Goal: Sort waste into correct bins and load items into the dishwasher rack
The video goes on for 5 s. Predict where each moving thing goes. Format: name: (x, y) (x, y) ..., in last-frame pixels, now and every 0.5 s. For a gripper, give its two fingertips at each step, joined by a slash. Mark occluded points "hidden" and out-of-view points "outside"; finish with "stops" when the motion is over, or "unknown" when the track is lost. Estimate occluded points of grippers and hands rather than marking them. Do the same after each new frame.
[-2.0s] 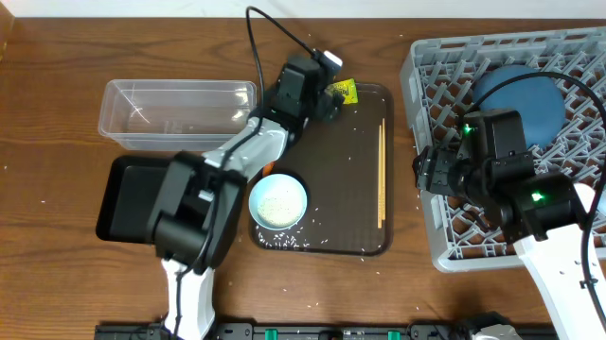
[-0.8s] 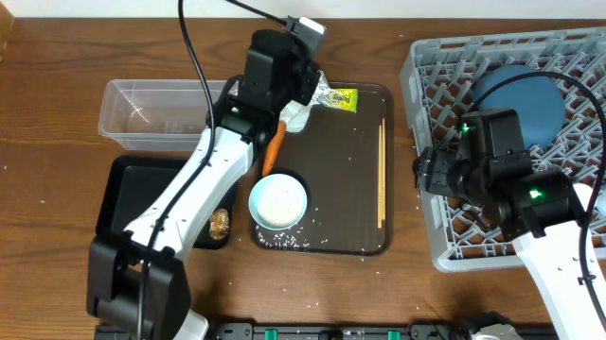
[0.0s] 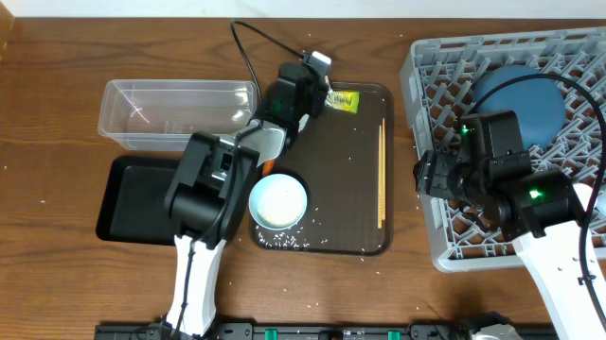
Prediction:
yellow foil wrapper: (338, 98) (334, 121) (327, 134) (326, 135) hidden hidden hidden (223, 120) stops
robot's left gripper: (305, 73)/(321, 80) (316, 95)/(317, 96) (323, 88)/(324, 89) (326, 122)/(354, 142) (336, 144)/(337, 144) (271, 104)/(272, 104) (216, 89)/(221, 89) (236, 95)/(261, 101) (288, 103)/(314, 117) (294, 113)/(312, 123) (313, 125)/(314, 126)

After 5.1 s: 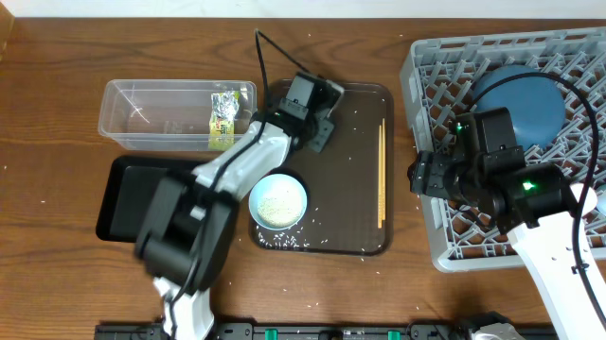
orange carrot: hidden (274, 148) (274, 148) (274, 148) (274, 148) (277, 148) (266, 160) (246, 180) (224, 196) (195, 196) (197, 181)
robot's left gripper: (320, 122)/(321, 123) (266, 100)/(267, 101) (201, 94)/(221, 98) (258, 111)/(279, 119) (274, 135)/(292, 142) (272, 140)/(288, 145) (288, 145)/(296, 148) (287, 128)/(296, 132) (226, 176)/(235, 180) (188, 182)/(197, 180) (181, 175)/(191, 166)

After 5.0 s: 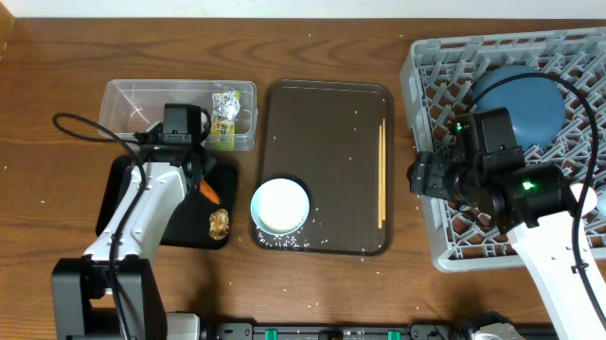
orange carrot: (197, 181) (195, 202) (192, 222) (192, 222) (192, 222) (192, 222) (192, 222) (192, 222) hidden hidden hidden
wooden chopstick: (380, 177) (380, 177) (380, 177) (380, 177) (380, 177) (380, 177) (380, 177) (380, 177) (376, 175) (373, 173) (381, 154)
robot's left gripper: (181, 175)/(191, 166) (171, 182)/(183, 168) (218, 178)/(240, 173) (305, 222)/(324, 235) (305, 221)/(323, 235) (293, 212)/(310, 224) (293, 218)/(310, 230) (287, 189)/(311, 200) (224, 187)/(277, 196) stops
robot's right gripper: (411, 172)/(451, 180) (411, 172)/(451, 181) (408, 159)/(449, 167) (434, 142)/(476, 157) (442, 144)/(482, 161) (441, 144)/(482, 162) (441, 144)/(481, 162) (390, 154)/(412, 157) (367, 174)/(378, 174) (371, 170)/(373, 170) (381, 151)/(381, 151)

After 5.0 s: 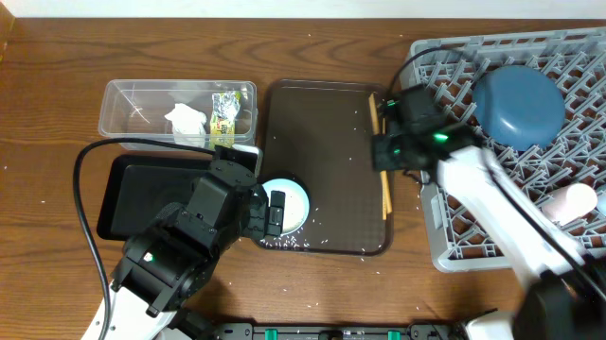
wooden chopstick: (381, 154) (457, 116) hidden hidden hidden hidden hidden hidden hidden hidden hidden
robot's right gripper: (381, 151)/(381, 151) (454, 117)/(454, 117) (412, 132)/(432, 129) (364, 163)/(380, 161) (358, 173)/(375, 173) (357, 174)/(375, 174) (357, 173)/(375, 174) (357, 173)/(376, 173) (362, 171)/(382, 171) (366, 170)/(387, 170) (368, 173)/(383, 173)

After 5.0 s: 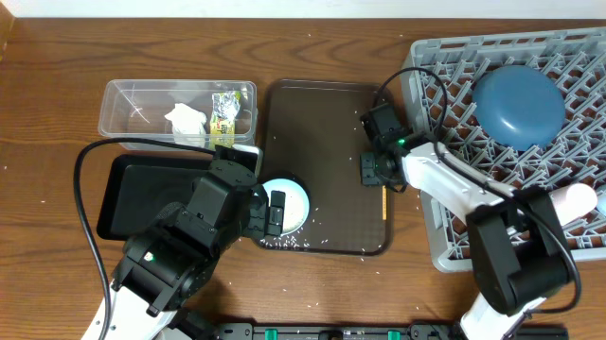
wooden chopstick: (383, 169) (373, 169) (371, 148) (439, 128) (463, 122) (437, 148) stops
robot's left gripper: (227, 187)/(280, 196) (227, 187)/(280, 196) (227, 187)/(280, 196) (227, 187)/(280, 196) (227, 187)/(280, 196) (227, 187)/(280, 196) (227, 187)/(280, 196) (227, 187)/(280, 196) (227, 187)/(280, 196) (227, 187)/(280, 196) (262, 194)/(310, 203)
robot's right gripper: (368, 173)/(383, 173) (373, 172)/(373, 172) (371, 153)/(371, 153) (449, 132)/(449, 132) (459, 130)/(459, 130) (432, 139)/(451, 138) (423, 148)/(445, 145) (427, 154)/(450, 150) (426, 154)/(452, 150) (422, 155)/(456, 150) (421, 153)/(457, 149)

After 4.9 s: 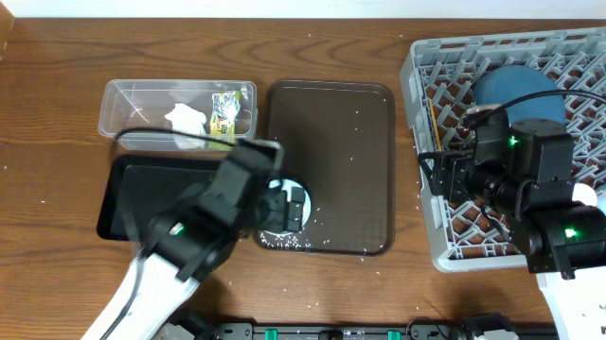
light blue rice bowl: (282, 206) (282, 206) (286, 208) (286, 203) (250, 184) (227, 179) (210, 179) (194, 179) (190, 180) stops
robot's left gripper: (254, 190)/(303, 199) (292, 215)/(322, 223) (317, 219)/(320, 219) (315, 209)/(316, 209) (284, 177)/(286, 177) (217, 172)/(218, 172) (189, 173)/(190, 173) stops
robot's right gripper: (421, 156)/(456, 151) (424, 149)/(462, 148) (428, 147)/(467, 147) stops

